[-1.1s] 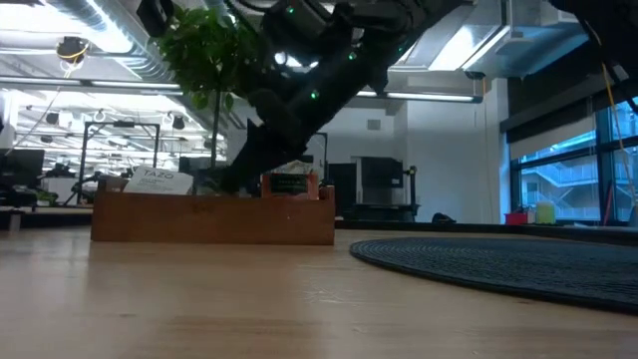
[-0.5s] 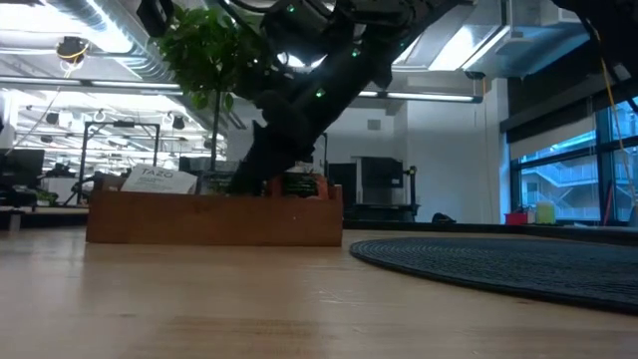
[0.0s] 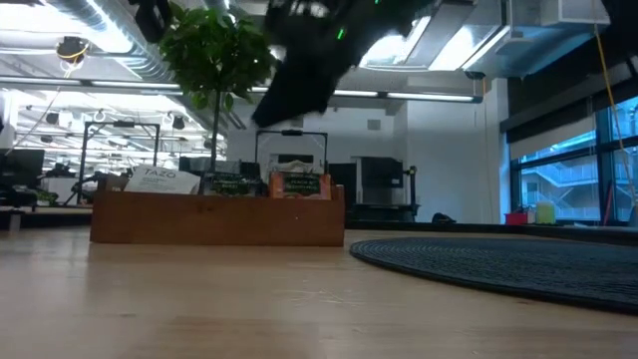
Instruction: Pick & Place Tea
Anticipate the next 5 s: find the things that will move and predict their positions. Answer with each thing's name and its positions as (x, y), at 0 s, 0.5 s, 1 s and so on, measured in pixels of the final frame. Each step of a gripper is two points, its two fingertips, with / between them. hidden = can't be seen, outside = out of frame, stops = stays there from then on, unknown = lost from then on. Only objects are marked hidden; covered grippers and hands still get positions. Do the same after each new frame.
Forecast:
robot's left gripper: outside (203, 11)/(203, 9) (170, 23)/(169, 21) (153, 41)/(152, 39) (157, 73)/(157, 72) (159, 87)/(158, 86) stops
robot's right gripper: (251, 131)/(255, 136) (370, 68)/(369, 78) (458, 25)/(450, 43) (502, 23)/(488, 42) (519, 22)/(503, 40) (524, 11)/(507, 29) (530, 35)/(515, 51) (528, 66)/(514, 81) (528, 75)/(514, 89) stops

